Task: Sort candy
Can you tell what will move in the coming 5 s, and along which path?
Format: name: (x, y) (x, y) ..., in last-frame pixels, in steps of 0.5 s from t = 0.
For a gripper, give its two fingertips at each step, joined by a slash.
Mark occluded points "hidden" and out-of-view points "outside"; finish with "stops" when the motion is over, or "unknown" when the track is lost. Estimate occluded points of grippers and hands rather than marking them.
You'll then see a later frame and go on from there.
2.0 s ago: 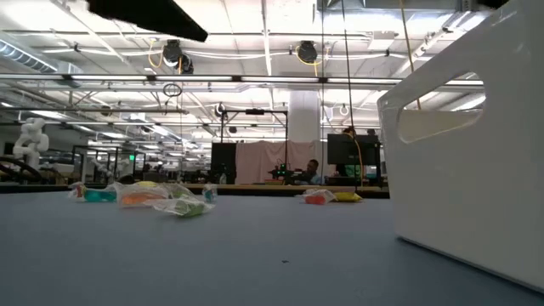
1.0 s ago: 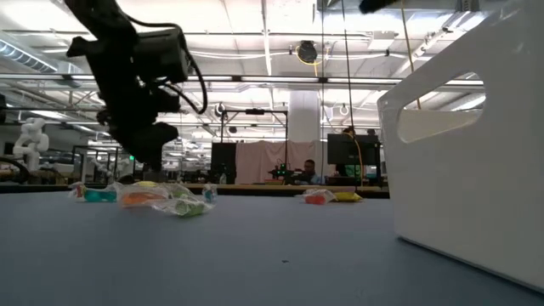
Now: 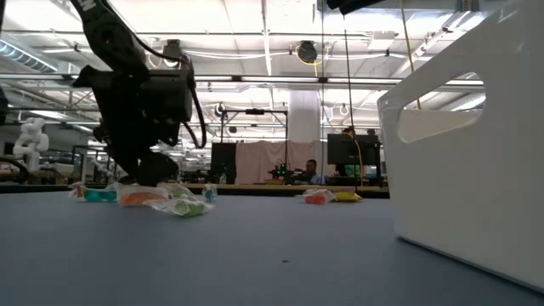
yellow and pink candy packet: (145, 189) (145, 189) (141, 178) (186, 94) (215, 41) (220, 34) (222, 32) (254, 14) hidden hidden hidden
robot's left gripper: (137, 177)/(151, 191) (136, 184)/(143, 193) (139, 172)/(141, 175) (185, 99)/(186, 99) (206, 22)/(204, 21) (211, 16)/(208, 14) (215, 23)/(213, 21) (212, 3)/outside (205, 6)/outside (207, 6)/outside (208, 4)/outside
robot's right gripper: (328, 14)/(339, 18) (328, 13)/(338, 17) (314, 23)/(326, 26) (277, 37)/(287, 40) (227, 35)/(249, 41) (207, 52)/(223, 55) (210, 49)/(216, 50) (227, 36)/(232, 38) outside outside outside

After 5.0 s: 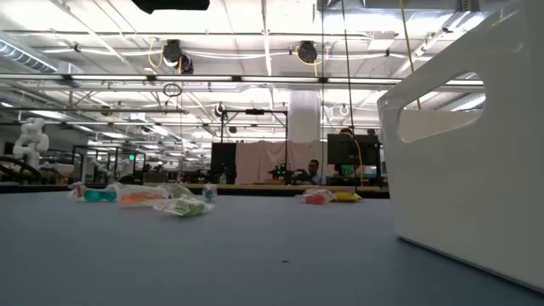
robot's left gripper: (208, 4)/outside (208, 4)/outside (208, 4)/outside (208, 5)/outside (208, 5)/outside (207, 6)/outside (208, 5)/outside (208, 3)/outside (209, 3)/outside (223, 18)/(221, 3) (248, 39)/(248, 36)
robot's right gripper: outside outside outside outside outside outside outside outside outside outside (368, 75)/(373, 69)

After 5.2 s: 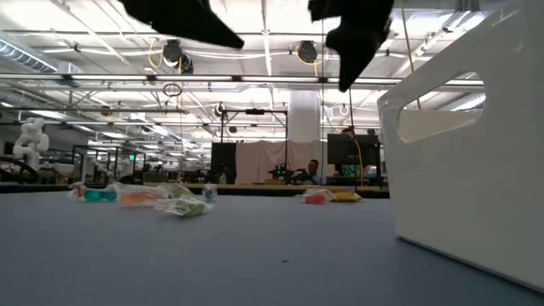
yellow candy packet: (345, 196) (345, 196) (345, 196) (345, 196) (342, 181) (341, 125) (354, 35) (372, 0) hidden hidden hidden
robot's left gripper: (243, 44)/(241, 44) (219, 62)/(213, 69) (215, 60)/(209, 64) (215, 60)/(208, 63) (215, 61)/(208, 63) (223, 50)/(217, 45) (230, 37)/(226, 28) (239, 36)/(232, 23) (238, 13)/outside outside (235, 0)/outside
robot's right gripper: (342, 94)/(348, 86) (335, 142)/(341, 137) (342, 180)/(350, 173) (342, 197)/(350, 190) (351, 200)/(351, 199) (352, 122)/(352, 122) (379, 12)/(379, 12) outside outside outside outside

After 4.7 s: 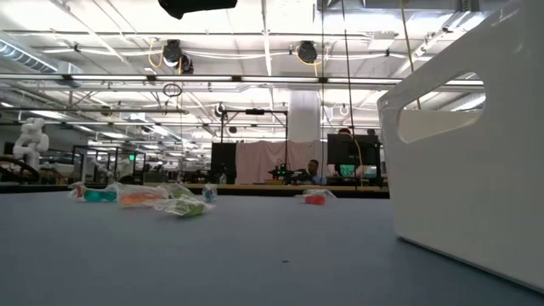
yellow candy packet: hidden hidden (404, 0) (424, 0) hidden hidden hidden hidden hidden hidden hidden
robot's left gripper: (235, 0)/outside (235, 0)/outside outside (234, 0)/outside outside outside outside outside outside outside (230, 9)/outside

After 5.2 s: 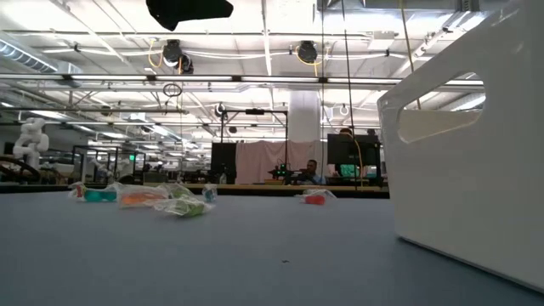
robot's left gripper: (230, 9)/outside (188, 28)/outside outside outside outside outside outside outside outside outside outside

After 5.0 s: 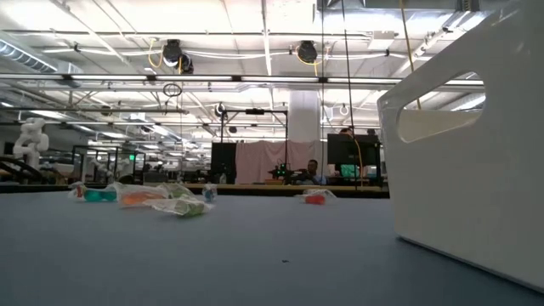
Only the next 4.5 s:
robot's left gripper: outside outside outside outside outside outside outside (211, 17)/outside (211, 17)/outside (210, 23)/outside

